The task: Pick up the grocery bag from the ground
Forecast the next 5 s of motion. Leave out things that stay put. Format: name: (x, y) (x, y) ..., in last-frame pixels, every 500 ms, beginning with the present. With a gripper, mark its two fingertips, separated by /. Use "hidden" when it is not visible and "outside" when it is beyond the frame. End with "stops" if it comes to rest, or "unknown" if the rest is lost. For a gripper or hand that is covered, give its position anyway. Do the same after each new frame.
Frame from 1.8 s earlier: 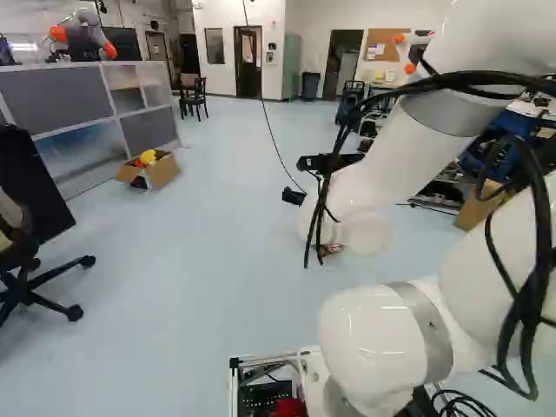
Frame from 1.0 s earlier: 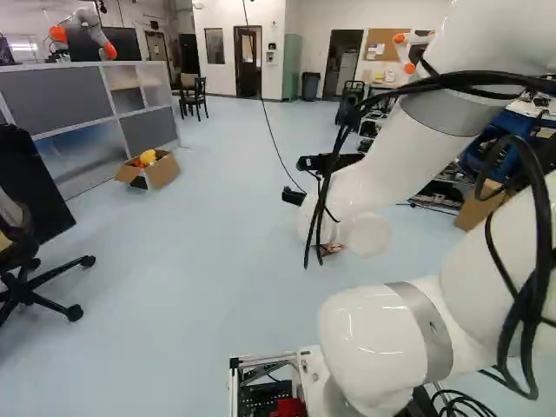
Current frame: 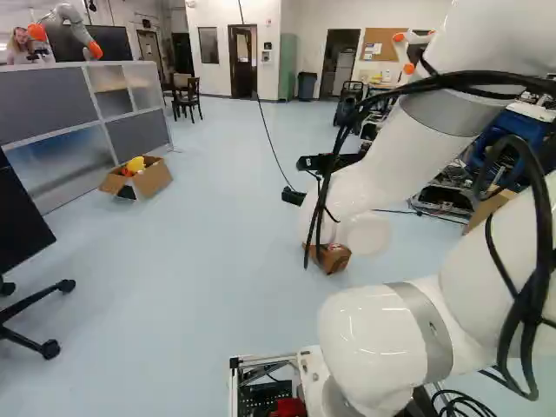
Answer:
brown paper grocery bag: (327, 246) (322, 255) (315, 267) (308, 280) (303, 287) stops
robot's right gripper: (286, 190)/(324, 188) (286, 190)/(324, 188) (286, 190)/(324, 188) (286, 190)/(324, 188) (289, 187)/(325, 187) (290, 191)/(325, 193) (289, 204)/(321, 206) (286, 211)/(316, 214) (288, 220)/(318, 224) (293, 228)/(322, 233) (291, 236)/(319, 235)

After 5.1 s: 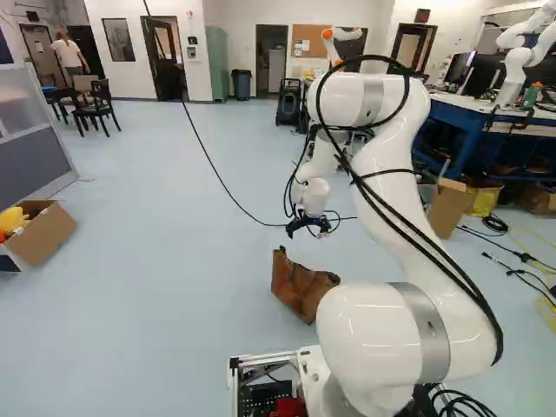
robot's right gripper: (291, 238)/(318, 235) (291, 250)/(314, 240) (292, 264)/(309, 248) (293, 271)/(306, 253) (292, 276)/(306, 258) (291, 281)/(305, 263) (291, 285)/(304, 268) (292, 288)/(302, 273) (297, 282)/(297, 281) (297, 279)/(298, 278) (298, 274)/(298, 273)

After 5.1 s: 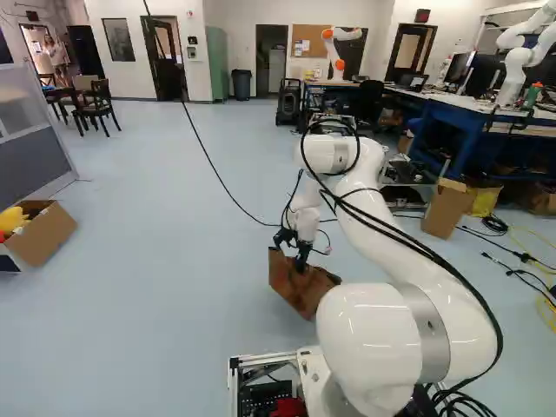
brown paper grocery bag: (301, 283) (303, 280) (305, 278) (306, 275) (308, 272) (310, 269) (312, 266) (313, 265) (315, 261) (316, 251) (317, 238)
robot's right gripper: (298, 273)/(298, 272) (299, 270)/(299, 269) (301, 268)/(301, 267) (302, 265)/(302, 264) (303, 261)/(303, 261) (305, 258)/(306, 257) (307, 255)/(307, 255) (308, 253)/(308, 253) (309, 249)/(310, 248) (311, 239)/(312, 239) (312, 225)/(313, 225)

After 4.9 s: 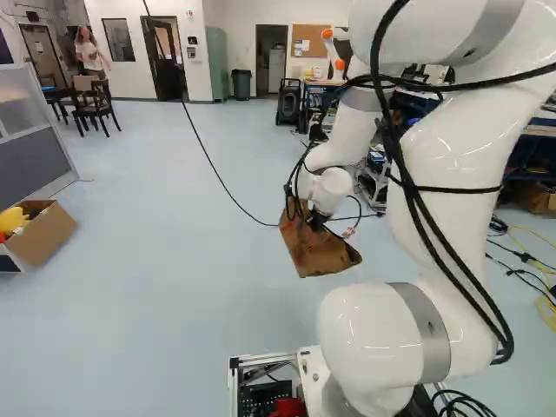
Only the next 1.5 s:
brown paper grocery bag: (317, 242) (315, 222) (311, 204) (304, 192)
robot's right gripper: (312, 228)/(313, 228) (311, 212)/(312, 212) (308, 200)/(310, 200) (305, 192)/(306, 192)

